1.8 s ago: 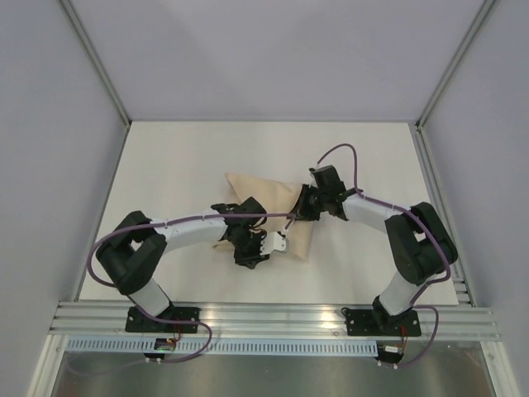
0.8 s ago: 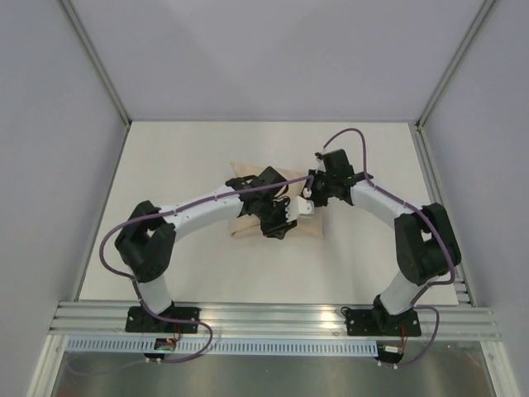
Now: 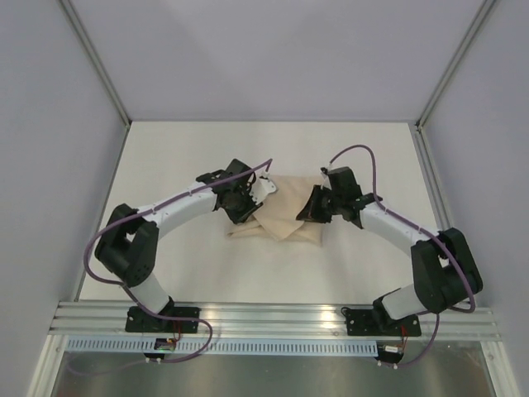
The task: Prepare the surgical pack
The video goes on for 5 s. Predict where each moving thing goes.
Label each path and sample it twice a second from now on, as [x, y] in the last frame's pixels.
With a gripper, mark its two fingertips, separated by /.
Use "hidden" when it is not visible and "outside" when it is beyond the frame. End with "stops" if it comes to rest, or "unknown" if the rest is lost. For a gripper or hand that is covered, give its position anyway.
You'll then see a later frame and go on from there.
beige cloth-wrapped surgical pack: [279, 207] [279, 213] [279, 213] [279, 213] [279, 213] [279, 213] [278, 209] [274, 196] [271, 185] stops
robot's left gripper: [243, 217]/[245, 221] [250, 201]/[258, 217] [246, 188]/[258, 203] [240, 206]/[250, 218] [239, 206]/[249, 218] [239, 205]/[249, 218] [233, 194]/[246, 212] [229, 188]/[245, 198] [234, 181]/[248, 190] [233, 186]/[243, 200] [237, 193]/[245, 208]
robot's right gripper: [297, 218]/[297, 218] [298, 229]/[298, 229] [296, 229]/[301, 231] [303, 226]/[325, 234] [307, 218]/[326, 228] [307, 210]/[327, 221] [310, 218]/[313, 219] [301, 206]/[304, 208] [301, 180]/[306, 182] [312, 189]/[328, 196] [285, 207]/[297, 215]

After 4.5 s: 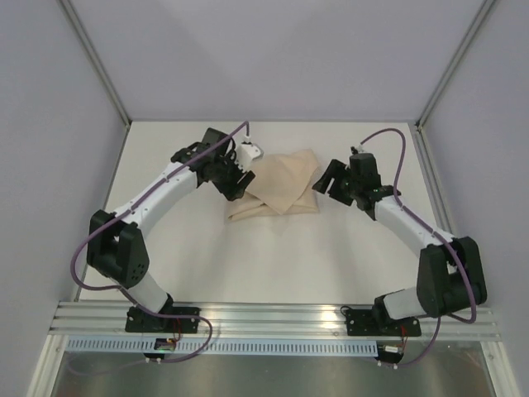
robot's left gripper: [232, 184]/[243, 197] [237, 193]/[245, 209] [246, 202]/[250, 211] [249, 207]/[249, 207] [248, 201]/[253, 213] [256, 192]/[258, 212] [259, 201]/[259, 210] [259, 204]/[259, 204] [258, 200]/[258, 200] [258, 202]/[258, 202] [259, 196]/[259, 210]
robot's right gripper: [313, 187]/[329, 195] [286, 207]/[298, 215] [281, 209]/[281, 209] [281, 215]/[281, 215] [280, 216]/[280, 216] [280, 216]/[280, 216] [280, 216]/[280, 216] [279, 215]/[282, 217] [286, 210]/[286, 210] [272, 207]/[272, 207] [272, 211]/[272, 211]

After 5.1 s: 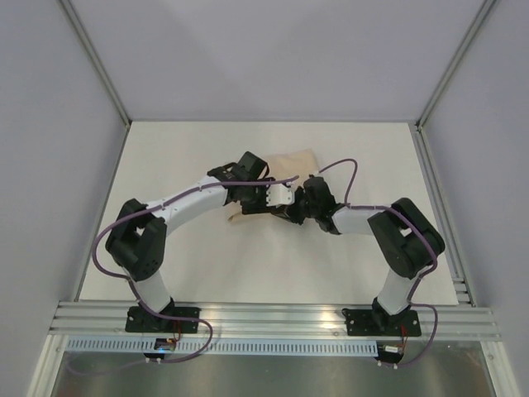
robot's left gripper: [259, 195]/[260, 211] [270, 196]/[269, 213] [272, 202]/[272, 205] [273, 199]/[273, 204] [276, 199]/[276, 199] [273, 197]/[273, 197] [272, 199]/[272, 199] [270, 194]/[270, 194] [269, 196]/[269, 197] [267, 202]/[267, 209] [280, 173]/[282, 179]
robot's right gripper: [273, 211]/[273, 211] [279, 215]/[279, 215] [285, 214]/[285, 214] [286, 215]/[286, 215] [287, 216]/[287, 216] [279, 204]/[279, 204] [275, 206]/[275, 206] [277, 208]/[277, 208] [271, 199]/[271, 199] [273, 197]/[273, 197] [276, 199]/[276, 199]

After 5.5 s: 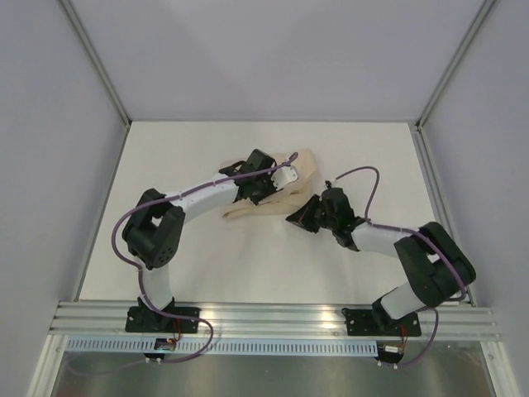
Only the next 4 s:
robot's left gripper: [262, 191]/[265, 197] [264, 195]/[267, 201] [263, 200]/[266, 206] [263, 200]/[266, 206] [263, 200]/[266, 206] [262, 197]/[268, 207] [256, 186]/[262, 198] [210, 163]/[223, 173] [124, 167]/[151, 171]
robot's right gripper: [287, 217]/[287, 217] [284, 181]/[284, 181] [285, 204]/[285, 204] [297, 177]/[315, 186] [292, 190]/[301, 194] [293, 190]/[299, 194] [291, 187]/[309, 198] [327, 184]/[349, 195] [383, 186]/[407, 204]

